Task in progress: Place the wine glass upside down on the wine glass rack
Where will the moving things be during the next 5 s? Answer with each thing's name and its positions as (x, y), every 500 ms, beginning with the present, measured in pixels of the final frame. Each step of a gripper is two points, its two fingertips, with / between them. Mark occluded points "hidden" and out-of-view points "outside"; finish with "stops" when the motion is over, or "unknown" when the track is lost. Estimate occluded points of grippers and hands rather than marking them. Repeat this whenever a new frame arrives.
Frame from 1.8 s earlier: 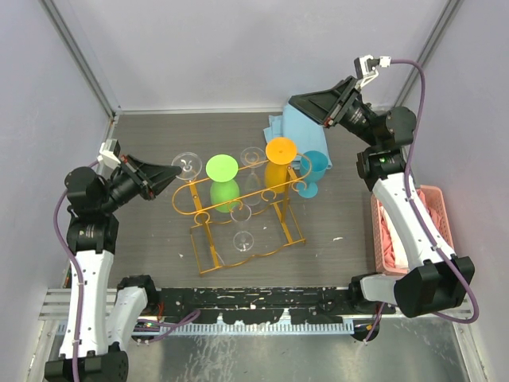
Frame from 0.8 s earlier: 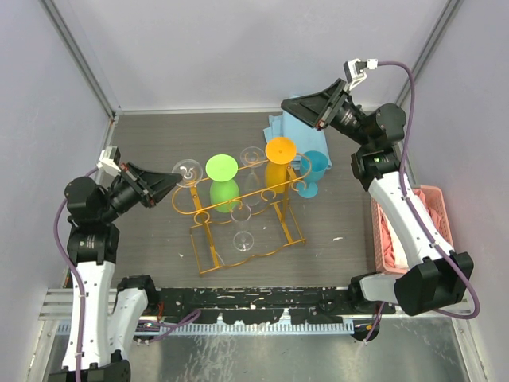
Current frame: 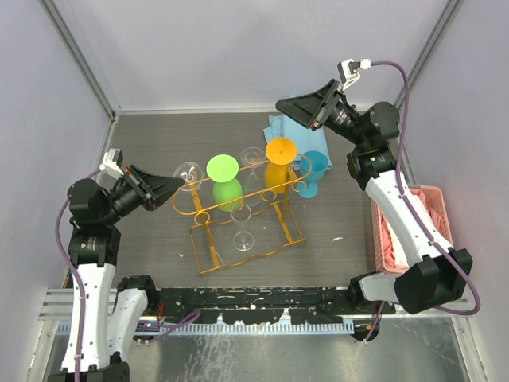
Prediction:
robot's left gripper: (183, 181)/(183, 179) (183, 182)/(183, 179) (179, 180)/(180, 174) (173, 178)/(177, 172) (162, 177)/(168, 169) (141, 152)/(152, 142) (139, 138)/(150, 127) (141, 138)/(151, 126) (144, 142)/(154, 130) (145, 142)/(154, 130) (148, 138)/(157, 126)
robot's right gripper: (277, 102)/(277, 105) (276, 102)/(277, 105) (276, 102)/(277, 105) (276, 103)/(277, 105) (276, 105)/(277, 106) (306, 110)/(313, 109) (330, 174)/(338, 173) (319, 218)/(326, 223) (326, 218)/(331, 224) (325, 212)/(329, 219) (326, 208)/(330, 215)

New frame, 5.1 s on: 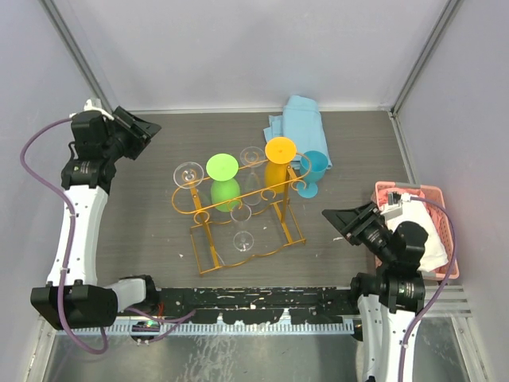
robot's right gripper: (325, 210)/(329, 215) (333, 176)/(339, 184) (340, 108)/(346, 117) (256, 86)/(261, 94) (217, 131)/(221, 135) (237, 196)/(241, 196) (273, 206)/(279, 207) (282, 230)/(289, 232) (270, 224)/(276, 227) (263, 221)/(268, 225) (262, 220)/(268, 223)

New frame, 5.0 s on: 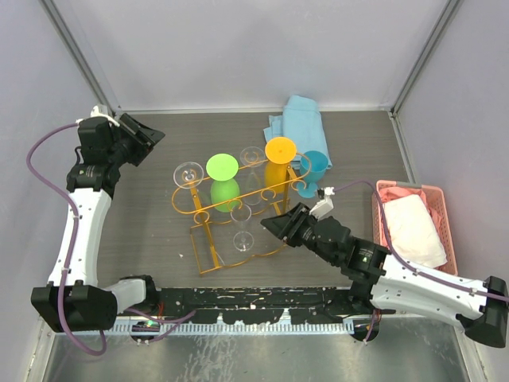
robot's left gripper: (153, 146)/(162, 134) (151, 152)/(161, 140) (152, 159)/(162, 147) (151, 161)/(162, 150) stops
robot's right gripper: (263, 221)/(269, 224) (270, 243)/(279, 243) (262, 255)/(271, 251) (251, 258)/(260, 252) (246, 250)/(255, 244) (242, 246)/(251, 240) (237, 242)/(246, 236) (236, 238)/(244, 234) stops

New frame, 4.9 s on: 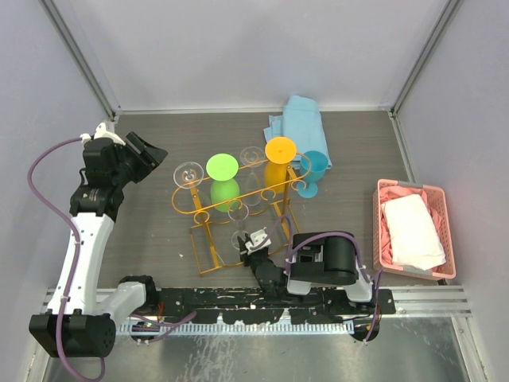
clear champagne flute: (239, 225) (239, 225) (239, 225) (239, 226) (238, 229) (237, 230) (236, 231) (236, 230) (236, 229) (236, 231) (231, 239)
robot's right gripper: (238, 236)/(245, 233) (237, 235)/(244, 232) (238, 234)/(243, 232) (239, 234)/(243, 232) (239, 237)/(242, 236) (238, 240)/(241, 238) (239, 240)/(242, 238) (238, 239)/(241, 238) (238, 237)/(241, 236) (237, 238)/(240, 237) (235, 245)/(238, 244)

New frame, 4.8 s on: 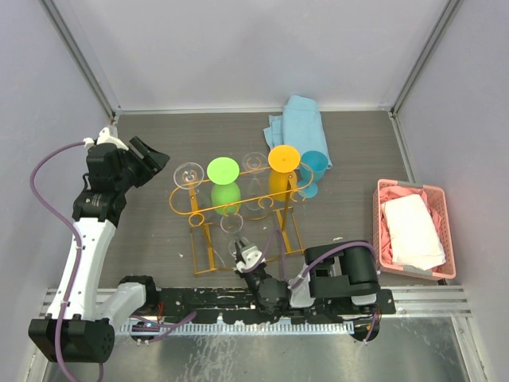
clear champagne flute: (235, 235) (225, 249) (212, 276) (202, 333) (232, 282) (229, 169) (236, 118) (234, 119) (230, 127) (225, 133) (218, 138)
robot's left gripper: (153, 167)/(167, 156) (153, 167)/(166, 156) (152, 167)/(166, 156) (148, 168)/(162, 157) (147, 165)/(161, 155) (148, 151)/(161, 140) (151, 143)/(161, 132) (157, 137)/(164, 126) (158, 126)/(162, 117) (163, 128)/(166, 120) (163, 130)/(166, 122)
robot's right gripper: (236, 242)/(239, 240) (231, 252)/(235, 250) (214, 279)/(217, 276) (203, 340)/(206, 336) (215, 289)/(220, 284) (247, 148)/(253, 146) (255, 126)/(259, 125) (265, 117)/(268, 115) (261, 125)/(264, 124) (255, 128)/(257, 127) (248, 132)/(250, 131)

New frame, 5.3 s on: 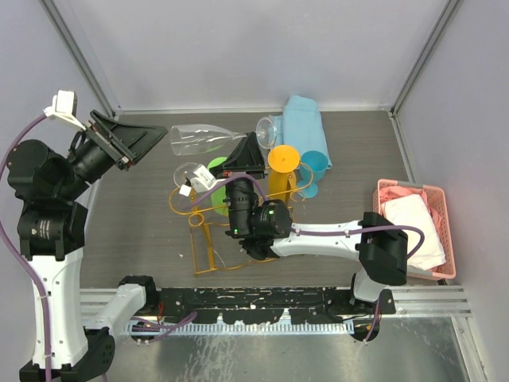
clear champagne flute: (218, 138) (216, 138) (210, 138) (204, 138) (202, 137) (203, 137) (202, 135) (200, 125) (202, 97) (211, 59) (223, 41)
robot's left gripper: (162, 132)/(165, 126) (165, 139)/(168, 133) (165, 139)/(167, 135) (166, 139)/(167, 138) (165, 140)/(165, 140) (165, 140)/(165, 140) (163, 139)/(163, 138) (160, 135)/(161, 135) (161, 105)/(161, 105) (176, 70)/(176, 70) (198, 52)/(197, 51)
robot's right gripper: (249, 132)/(251, 131) (246, 131)/(249, 131) (246, 127)/(249, 126) (235, 128)/(237, 127) (235, 127)/(237, 126) (230, 128)/(238, 125) (220, 142)/(231, 137) (223, 162)/(242, 156) (327, 130)/(363, 126) (402, 103)/(429, 107) (435, 93)/(449, 100)

